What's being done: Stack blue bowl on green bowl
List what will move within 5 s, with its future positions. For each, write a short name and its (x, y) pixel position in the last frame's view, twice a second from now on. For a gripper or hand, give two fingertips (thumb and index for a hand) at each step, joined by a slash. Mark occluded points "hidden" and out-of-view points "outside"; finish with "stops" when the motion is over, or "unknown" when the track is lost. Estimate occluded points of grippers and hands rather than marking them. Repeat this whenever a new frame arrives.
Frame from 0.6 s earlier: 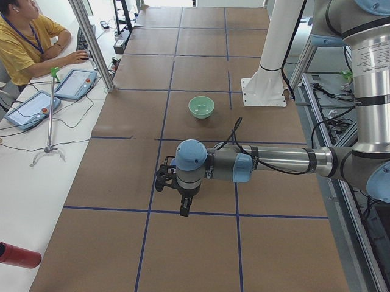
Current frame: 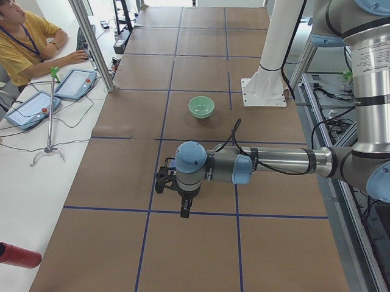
blue bowl: (185, 170) (185, 170) (185, 170) (185, 170) (186, 169) (186, 168) (191, 142) (196, 114) (198, 103) stops
robot gripper: (185, 217)/(186, 212) (179, 204)/(181, 198) (174, 190)/(176, 184) (178, 188)/(179, 182) (181, 186)/(183, 181) (185, 184)/(186, 179) (193, 155)/(193, 151) (201, 124)/(201, 121) (204, 112)/(204, 109) stops
hand on the left: (40, 54)/(41, 58) (43, 51)/(43, 56) (46, 49)/(45, 53) (46, 51)/(46, 55) (46, 52)/(46, 57) (46, 54)/(47, 59) stops

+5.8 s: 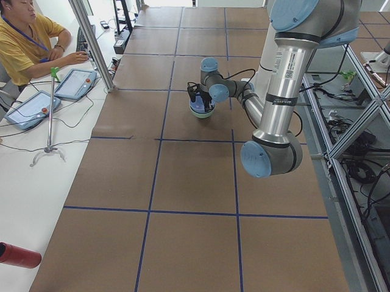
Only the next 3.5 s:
robot gripper: (208, 111)/(207, 108) (206, 113)/(206, 109) (204, 116)/(204, 111) (186, 142)/(187, 137) (184, 186)/(186, 181) (184, 212)/(188, 207) (187, 217)/(190, 211) (188, 220)/(191, 214)

